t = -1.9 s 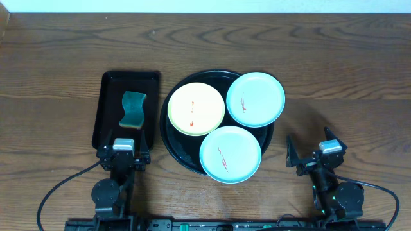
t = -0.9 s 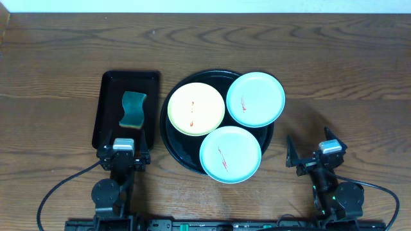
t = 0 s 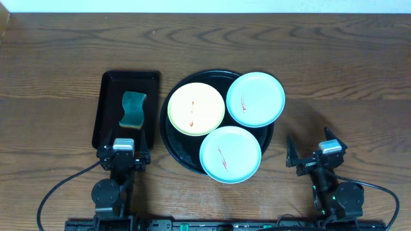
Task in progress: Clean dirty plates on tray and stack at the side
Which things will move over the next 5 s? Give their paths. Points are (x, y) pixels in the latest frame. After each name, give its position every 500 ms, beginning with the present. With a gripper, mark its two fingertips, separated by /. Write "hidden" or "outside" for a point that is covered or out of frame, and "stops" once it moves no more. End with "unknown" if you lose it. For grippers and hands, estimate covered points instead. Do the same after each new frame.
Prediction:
robot's left gripper: (114, 131)/(142, 132) (114, 131)/(142, 132) (112, 128)/(140, 128) (94, 89)/(127, 88) (91, 63)/(124, 62) (124, 69)/(150, 67) (127, 74)/(152, 72) (104, 79)/(131, 77) stops
robot's right gripper: (288, 136)/(323, 128) (288, 136)/(323, 128) (291, 132)/(327, 124) (312, 88)/(358, 79) (283, 52)/(318, 36) (259, 56)/(286, 42) (227, 66)/(248, 65) (217, 90)/(230, 91) (213, 107)/(220, 106) (219, 118)/(226, 118) (219, 114)/(219, 114)

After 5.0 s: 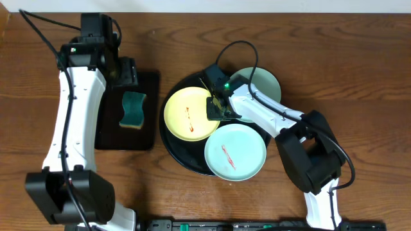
yellow plate: (192, 114) (192, 114) (192, 114) (192, 114) (192, 114) (192, 114) (192, 115) (193, 117) (194, 119) (196, 123) (197, 124)
light blue plate: (235, 152) (236, 151) (236, 151) (236, 151) (236, 151) (236, 151) (237, 151) (240, 151) (243, 150) (250, 146) (254, 143)
light blue plate: (252, 95) (252, 94) (252, 94) (252, 94) (252, 94) (252, 94) (252, 94) (251, 93) (251, 92) (249, 88) (246, 86)
green sponge: (133, 110) (133, 110) (133, 110) (133, 109) (137, 99) (163, 103) (183, 113) (181, 107) (179, 101) stops
robot's left gripper: (102, 80)/(129, 77) (108, 95)/(131, 91) (126, 112)/(147, 111) (136, 113)/(138, 113) (136, 92)/(138, 92) (170, 108)/(172, 108) (187, 118)/(189, 118) (189, 112)/(191, 111) (175, 90)/(177, 89) (182, 106)/(184, 106) (184, 92)/(186, 91)

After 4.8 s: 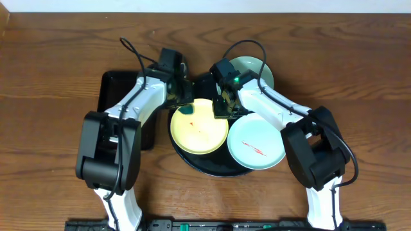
yellow plate: (199, 126) (194, 122) (191, 119) stops
light blue plate: (258, 141) (247, 146) (242, 150) stops
light blue plate: (245, 83) (247, 89) (248, 91) stops
green sponge: (184, 101) (178, 99) (176, 102) (181, 108) (188, 113) (192, 115) (194, 117) (196, 119) (195, 114) (192, 105) (181, 94)
robot's left gripper: (187, 100)/(189, 99) (179, 84)/(181, 83) (174, 103)/(176, 102) (179, 104)/(181, 104) (186, 118)/(187, 117) (173, 97)/(174, 95) (192, 113)/(193, 112) (197, 121)/(198, 120) (197, 121)/(199, 121) (186, 113)/(187, 113) (181, 83)/(182, 83)

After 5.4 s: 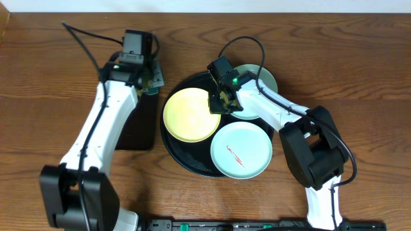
yellow plate: (192, 115) (190, 112) (190, 104) (193, 85) (203, 69) (211, 68) (233, 54) (259, 59) (288, 83) (304, 95) (304, 95)
green sponge: (150, 82) (129, 87) (114, 90) stops
robot's left gripper: (145, 76)/(147, 75) (130, 82)/(132, 82) (107, 86)/(109, 85) stops
robot's right gripper: (217, 108)/(217, 108) (212, 107)/(212, 107) (216, 88)/(216, 88) (216, 73)/(216, 73) (218, 59)/(218, 59) (221, 65)/(221, 65) (228, 61)/(228, 61) (331, 65)/(331, 65) (333, 100)/(333, 100) (314, 100)/(322, 105) (268, 118)/(278, 118)

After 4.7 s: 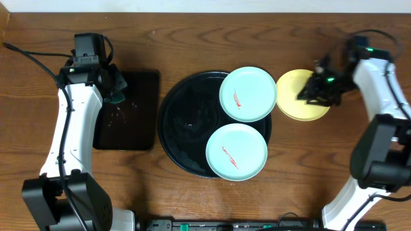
light blue plate: (236, 152) (236, 152) (236, 152) (235, 152) (228, 148) (208, 125) (194, 126) stops
green sponge: (114, 90) (114, 91) (114, 91) (114, 91) (114, 91) (115, 91) (121, 91) (131, 90) (145, 97) (166, 112) (184, 120)
robot's left gripper: (108, 87)/(110, 86) (108, 87)/(110, 86) (108, 88)/(110, 87) (108, 89)/(110, 88) (108, 89)/(110, 88) (108, 89)/(110, 88) (116, 87)/(118, 86) (128, 85)/(130, 84) (137, 89)/(139, 89) (166, 110)/(167, 110) (181, 123)/(183, 123)
robot's right gripper: (294, 99)/(302, 102) (256, 125)/(266, 122) (248, 136)/(257, 131) (249, 134)/(256, 130) (251, 135)/(251, 135) (233, 112)/(233, 112) (218, 119)/(224, 118) (220, 124)/(222, 124) (218, 119)/(218, 119) stops

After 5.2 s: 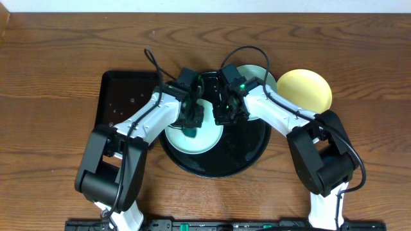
light blue plate: (249, 92) (249, 92) (248, 92) (248, 92) (247, 90) (245, 88) (246, 89) (243, 86) (245, 88) (243, 87) (239, 82)
green sponge: (190, 123) (180, 108) (182, 109) (184, 111) (186, 116) (194, 117) (187, 116) (192, 129) (193, 114) (184, 118) (185, 127)
robot's left gripper: (193, 121)/(195, 122) (173, 104)/(174, 103) (192, 129)/(194, 129) (193, 94)/(195, 94) (184, 119)/(186, 119) (196, 108)/(198, 109) (179, 115)/(181, 115) (202, 134)/(204, 134) (191, 108)/(193, 108) (173, 117)/(175, 117) (204, 134)/(205, 134)

